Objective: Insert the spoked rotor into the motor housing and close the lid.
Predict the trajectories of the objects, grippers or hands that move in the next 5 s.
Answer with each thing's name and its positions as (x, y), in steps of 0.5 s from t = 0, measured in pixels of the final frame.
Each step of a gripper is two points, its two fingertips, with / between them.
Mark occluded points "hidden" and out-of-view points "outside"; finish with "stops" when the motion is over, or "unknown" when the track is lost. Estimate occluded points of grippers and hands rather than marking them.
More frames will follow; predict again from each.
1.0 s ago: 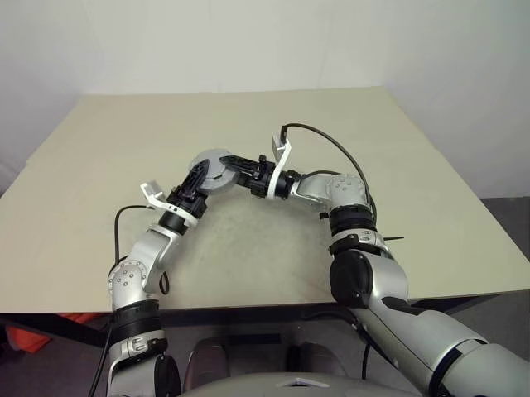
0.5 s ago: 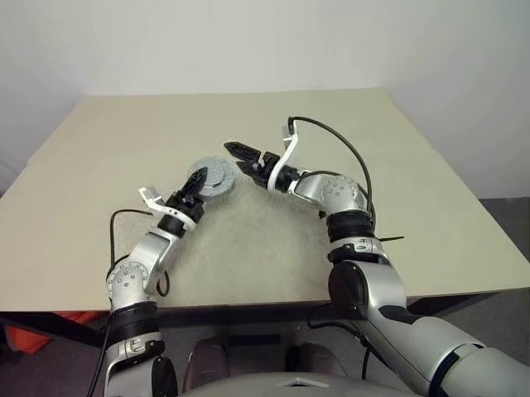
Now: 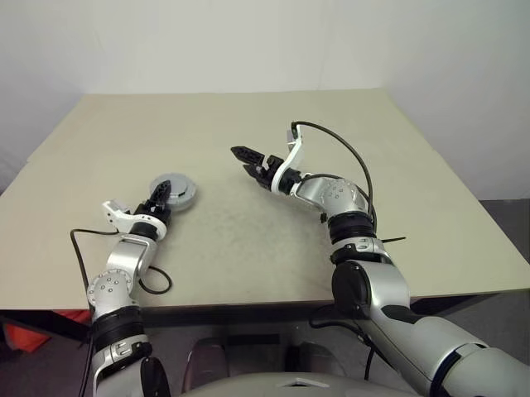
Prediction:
round gray motor housing: (173, 192) (164, 202) stops
left gripper: (169, 180)/(171, 198) (158, 188)/(161, 207) (152, 183)/(152, 206) (137, 183)/(139, 206) (131, 171)/(138, 190) (184, 160)/(212, 167) (203, 177)/(231, 190) (209, 175)/(236, 188) (209, 177)/(236, 189) (208, 174)/(236, 186) (209, 172)/(237, 184)
right gripper: (230, 149)/(243, 165) (228, 152)/(241, 170) (225, 154)/(238, 171) (225, 157)/(238, 175) (239, 151)/(240, 161) (288, 155)/(270, 169) (295, 161)/(278, 179) stops

